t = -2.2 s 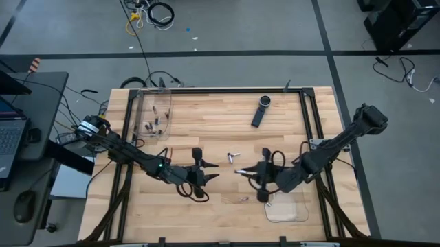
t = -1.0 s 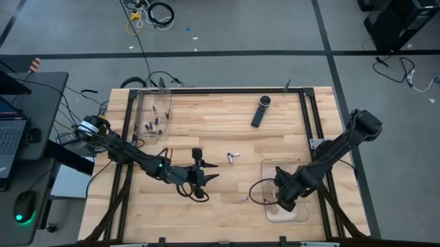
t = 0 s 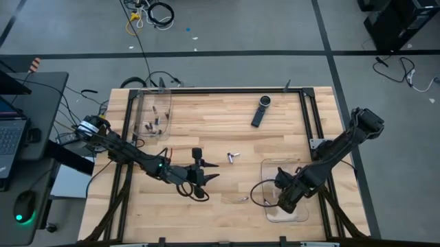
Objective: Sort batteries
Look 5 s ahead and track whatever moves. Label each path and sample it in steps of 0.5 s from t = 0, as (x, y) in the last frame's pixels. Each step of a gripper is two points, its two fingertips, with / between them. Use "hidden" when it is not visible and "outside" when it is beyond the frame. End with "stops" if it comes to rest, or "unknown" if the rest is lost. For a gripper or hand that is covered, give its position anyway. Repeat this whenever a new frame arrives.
silver cylindrical battery: (230, 158) (230, 158) (230, 158) (230, 158) (230, 158) (232, 159) (235, 160) (239, 163) (242, 166) stops
small slim battery: (236, 155) (236, 155) (236, 155) (236, 155) (239, 150) (243, 141) (247, 133) (250, 126) stops
robot's left gripper: (219, 166)/(219, 173) (223, 153)/(223, 160) (226, 149)/(225, 156) (233, 150)/(232, 156) (229, 155)/(227, 161) (227, 157)/(226, 160) (229, 159)/(229, 160) (236, 160)/(236, 161) (239, 164)/(239, 164) stops
robot's right gripper: (288, 196)/(289, 193) (278, 183)/(280, 180) (271, 174)/(273, 170) (270, 172)/(272, 169) (269, 172)/(271, 169) (269, 171)/(271, 167) (263, 168)/(265, 165) (255, 172)/(256, 167) (246, 169)/(249, 162) (242, 170)/(245, 162) (243, 167)/(244, 165)

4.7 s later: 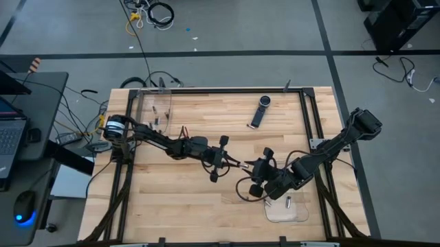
robot's left gripper: (240, 164)/(239, 164) (240, 162)/(239, 165) (238, 161)/(236, 169) (238, 161)/(235, 169) (238, 161)/(236, 169) (237, 161)/(235, 170) (236, 161)/(234, 170) (236, 162)/(234, 171) (232, 183)/(229, 191) (239, 193)/(237, 202) (244, 194)/(243, 203)
robot's right gripper: (243, 169)/(245, 163) (243, 167)/(244, 165) (250, 168)/(251, 166) (285, 179)/(286, 177) (288, 179)/(289, 177) (285, 177)/(287, 175) (285, 177)/(286, 175) (285, 177)/(286, 174) (271, 175)/(272, 172) (267, 183)/(268, 179) (266, 184)/(267, 180)

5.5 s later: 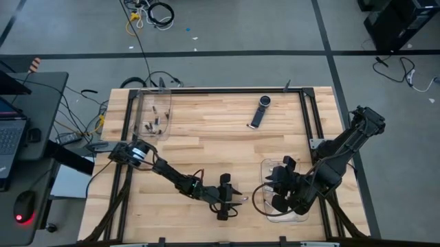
slim silver battery: (243, 199) (243, 199) (243, 199) (243, 199) (244, 196) (244, 195) (244, 192) (243, 187) (243, 185) stops
robot's left gripper: (242, 194)/(242, 203) (242, 193)/(242, 201) (242, 192)/(242, 201) (241, 191)/(241, 199) (241, 194)/(241, 196) (242, 196)/(242, 197) (243, 190)/(243, 191) (241, 179)/(241, 180) (239, 185)/(239, 186) (240, 181)/(240, 181) (242, 182)/(242, 183)
robot's right gripper: (266, 184)/(267, 180) (265, 184)/(266, 180) (264, 182)/(265, 178) (264, 182)/(265, 179) (263, 182)/(264, 178) (263, 182)/(264, 178) (259, 183)/(260, 179) (256, 187)/(257, 183) (250, 187)/(251, 182) (247, 187)/(248, 179) (247, 187)/(248, 179)

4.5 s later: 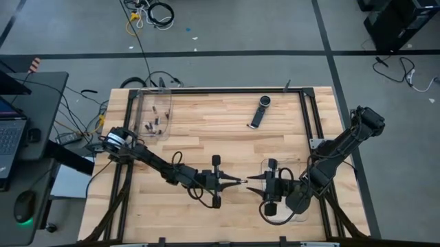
slim silver battery: (243, 181) (245, 183) (247, 180) (246, 180) (251, 182) (253, 184) hidden hidden hidden hidden hidden
robot's left gripper: (240, 181)/(240, 181) (242, 182)/(242, 183) (243, 180)/(243, 181) (243, 177)/(243, 180) (242, 174)/(243, 180) (240, 177)/(240, 183) (240, 177)/(240, 183) (240, 177)/(240, 183) (240, 177)/(240, 183) (242, 157)/(242, 163) (247, 125)/(248, 130)
robot's right gripper: (247, 187)/(248, 179) (247, 187)/(248, 179) (246, 183)/(246, 178) (246, 181)/(246, 180) (246, 181)/(247, 180) (266, 189)/(266, 188) (283, 185)/(284, 184) (280, 184)/(281, 182) (279, 183)/(281, 180) (273, 182)/(274, 179) (269, 172)/(270, 169)

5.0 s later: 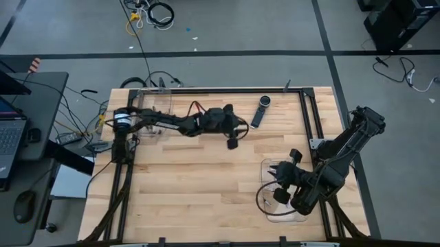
robot's left gripper: (247, 125)/(248, 130) (247, 122)/(248, 126) (246, 116)/(248, 120) (238, 108)/(239, 112) (202, 106)/(203, 110) (190, 118)/(190, 123) stops
robot's right gripper: (269, 172)/(270, 169) (268, 167)/(269, 164) (267, 163)/(269, 160) (270, 142)/(271, 140) (252, 125)/(252, 125) (239, 123)/(239, 123) (241, 126)/(241, 126) (247, 123)/(247, 123) stops

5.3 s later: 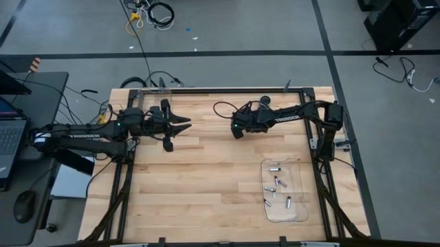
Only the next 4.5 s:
robot's right gripper: (247, 124)/(247, 124) (247, 127)/(247, 127) (244, 130)/(244, 130) (249, 140)/(249, 138) (250, 137)/(250, 133) (250, 140)/(250, 136) (250, 140)/(250, 139) (248, 132)/(248, 132) (268, 156)/(268, 156) (279, 182)/(279, 182)

